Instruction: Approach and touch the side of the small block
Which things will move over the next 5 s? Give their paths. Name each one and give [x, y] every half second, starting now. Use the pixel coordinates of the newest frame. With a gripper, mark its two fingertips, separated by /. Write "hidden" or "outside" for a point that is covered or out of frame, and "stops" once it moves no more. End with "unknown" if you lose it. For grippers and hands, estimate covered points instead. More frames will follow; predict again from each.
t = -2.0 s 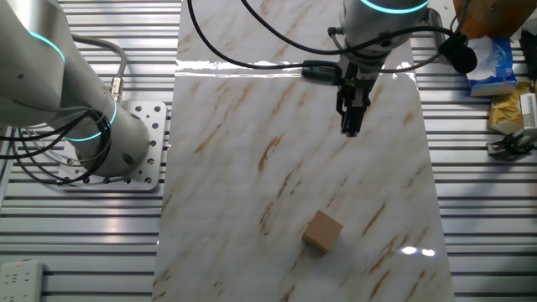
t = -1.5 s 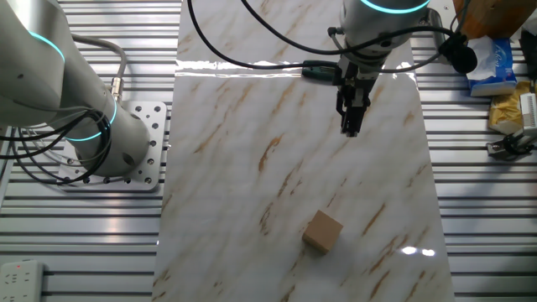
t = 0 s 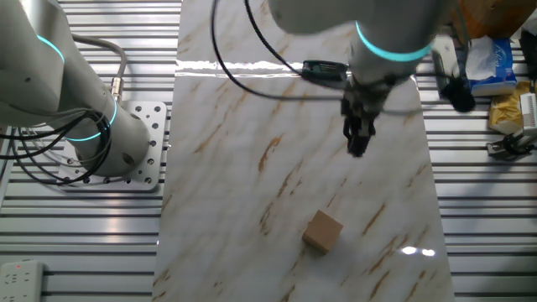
gripper: [347, 116]/[351, 150] [355, 146]/[361, 180] [358, 161]/[361, 196] [363, 170]/[358, 204] [362, 179]/[356, 213] [361, 178]/[355, 212] [360, 178]/[355, 212] [361, 178]/[355, 212] [358, 180]/[352, 214] [352, 175]/[345, 209] [350, 171]/[343, 205]

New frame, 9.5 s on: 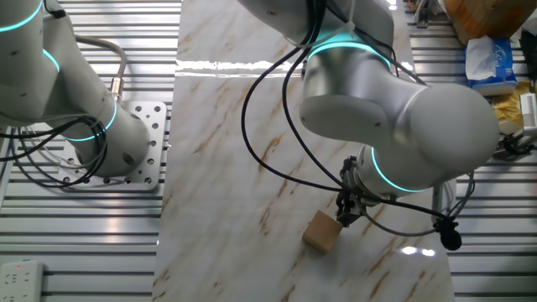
gripper: [343, 179]/[339, 214] [342, 182]/[338, 217] [340, 184]/[338, 219] [340, 184]/[338, 220] [340, 183]/[338, 219] [342, 181]/[339, 216] [342, 180]/[340, 216] [360, 168]/[357, 204] [376, 139]/[373, 175] [381, 127]/[381, 154] [377, 121]/[377, 128]

